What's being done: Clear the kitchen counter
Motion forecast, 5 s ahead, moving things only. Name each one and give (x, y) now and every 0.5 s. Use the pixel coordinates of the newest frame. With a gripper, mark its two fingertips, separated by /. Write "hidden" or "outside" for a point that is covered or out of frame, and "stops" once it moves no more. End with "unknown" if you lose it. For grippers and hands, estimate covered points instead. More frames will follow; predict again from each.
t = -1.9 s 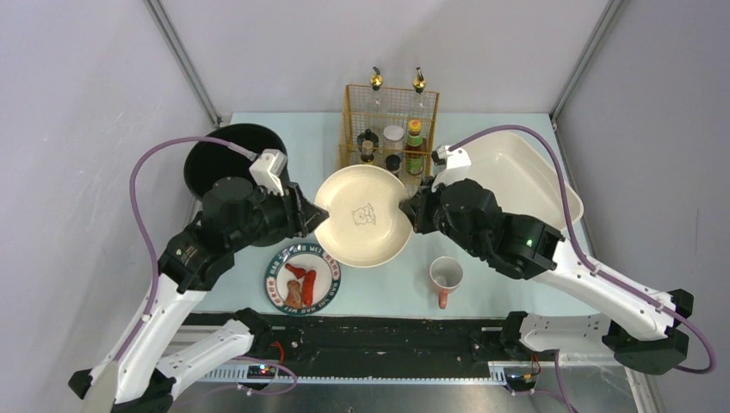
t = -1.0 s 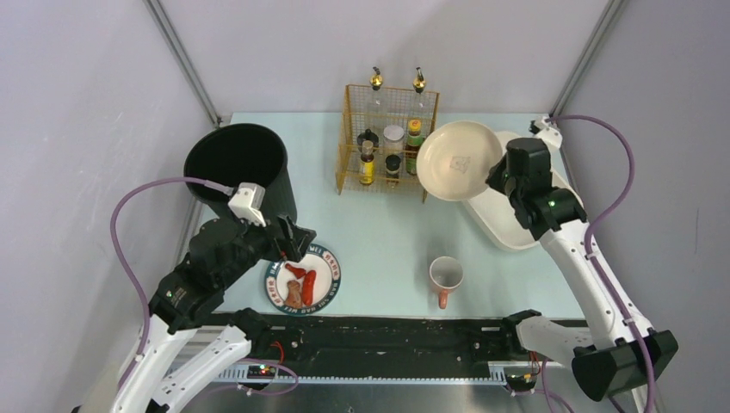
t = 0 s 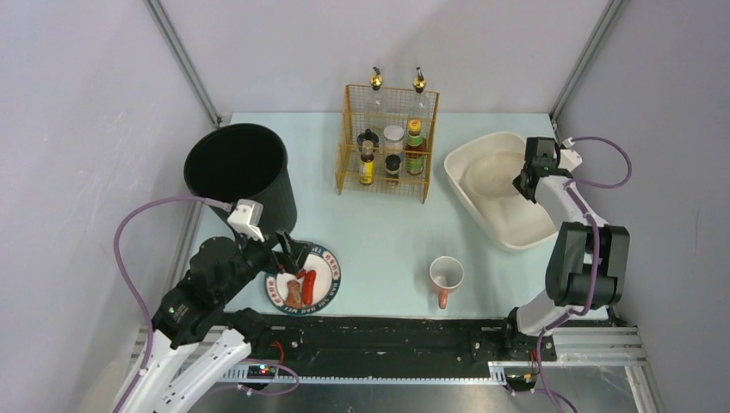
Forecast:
robot's left gripper: (280, 237)/(311, 243) (279, 239)/(309, 243) (281, 236)/(311, 239) (277, 235)/(308, 236) (263, 233)/(294, 231) (258, 243)/(286, 244) (262, 244)/(289, 246) stops
robot's right gripper: (526, 190)/(526, 190) (515, 194)/(524, 205) (503, 183)/(520, 203) (462, 162)/(488, 175) (384, 211)/(410, 208) (346, 255)/(367, 246) (334, 266)/(354, 259) (329, 276)/(346, 273) (325, 278)/(334, 277) (329, 278)/(329, 278) (337, 274)/(337, 274)

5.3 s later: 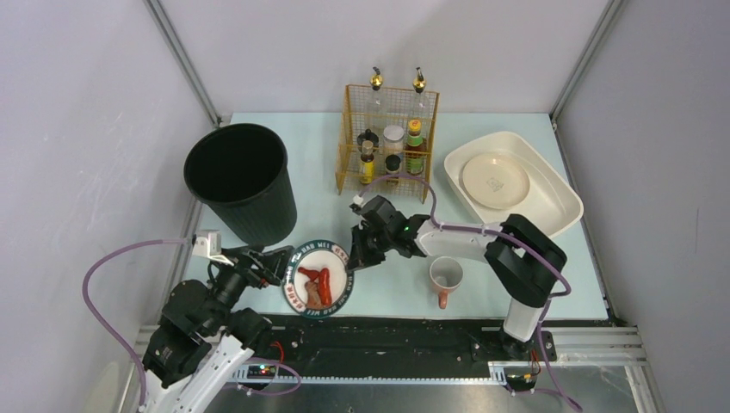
green-rimmed plate: (317, 278) (332, 251) (348, 209) (334, 165) (304, 141) (270, 132) (252, 127) (242, 138) (235, 138) (241, 104) (324, 75)
red sausage: (325, 286) (338, 260) (354, 219) (340, 178) (309, 155) (275, 145) (255, 141) hidden hidden hidden hidden
reddish chicken drumstick: (309, 273) (320, 246) (338, 202) (322, 159) (292, 140) (259, 129) (240, 127) hidden hidden hidden hidden
brown meat piece: (313, 294) (324, 268) (337, 226) (321, 184) (291, 162) (256, 152) (237, 147) hidden hidden hidden hidden
robot's left gripper: (263, 243)/(290, 245) (262, 242)/(289, 244) (264, 242)/(286, 244) (276, 243)/(276, 243) stops
robot's right gripper: (348, 269)/(348, 269) (364, 244)/(364, 244) (385, 207)/(385, 207) (375, 163)/(375, 163) (342, 144)/(342, 144) (308, 138)/(308, 138) (286, 135)/(286, 135) (269, 135)/(269, 135) (269, 144)/(269, 144) (283, 105)/(283, 105) (363, 81)/(363, 81)

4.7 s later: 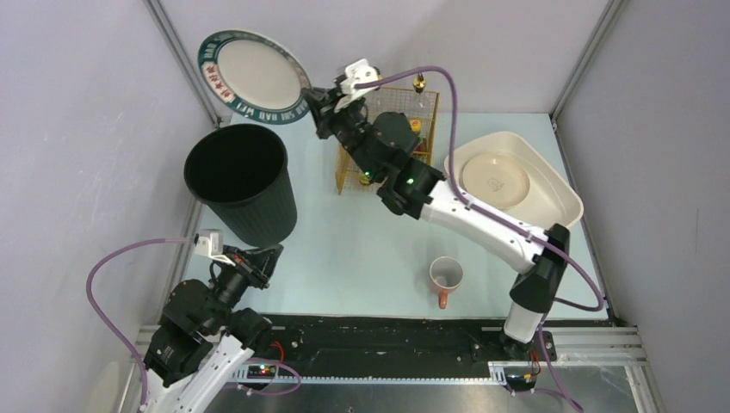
green-rimmed plate: (255, 78) (391, 72) (500, 118) (505, 153) (501, 173) (493, 174) (496, 179) stops
robot's right gripper: (306, 87)/(306, 87) (429, 93)/(429, 93) (522, 142)/(522, 142) (526, 186)/(526, 186) (518, 194)/(518, 194) (507, 190)/(509, 193) (507, 185)/(513, 198) (502, 188)/(511, 201) (470, 194)/(484, 200) (448, 240)/(465, 241) (450, 258)/(467, 258)

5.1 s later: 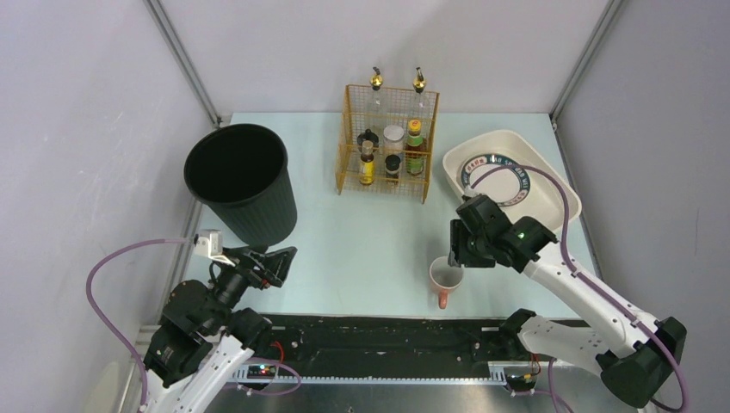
pink mug: (446, 278) (446, 278) (442, 276) (464, 235) (500, 206) (526, 201) (533, 207) (530, 212) stops
robot's right gripper: (450, 261)/(468, 261) (452, 276)/(467, 276) (455, 275)/(456, 275) (469, 242)/(470, 242) (517, 210)/(518, 210) (541, 208)/(542, 209) (552, 216)/(552, 216) (543, 223)/(544, 223) (535, 216)/(547, 225) (540, 199)/(559, 211) (498, 177)/(536, 188)

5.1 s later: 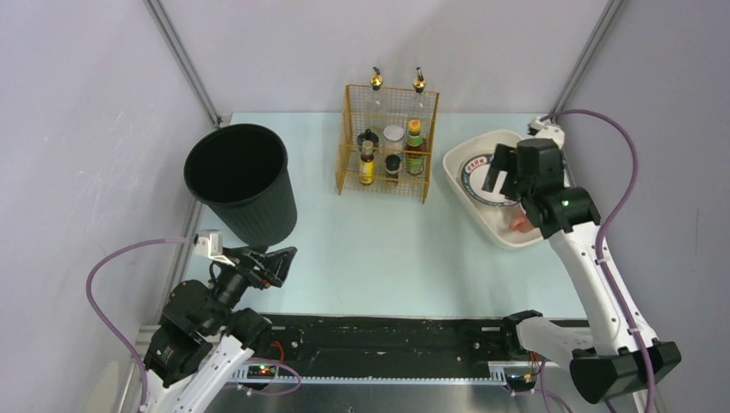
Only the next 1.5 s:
robot's left gripper: (267, 243)/(293, 246) (267, 243)/(293, 246) (283, 243)/(311, 242) (309, 252)/(338, 254)
robot's right gripper: (492, 178)/(530, 187) (425, 216)/(461, 208) (406, 250)/(440, 239) (399, 259)/(433, 247)

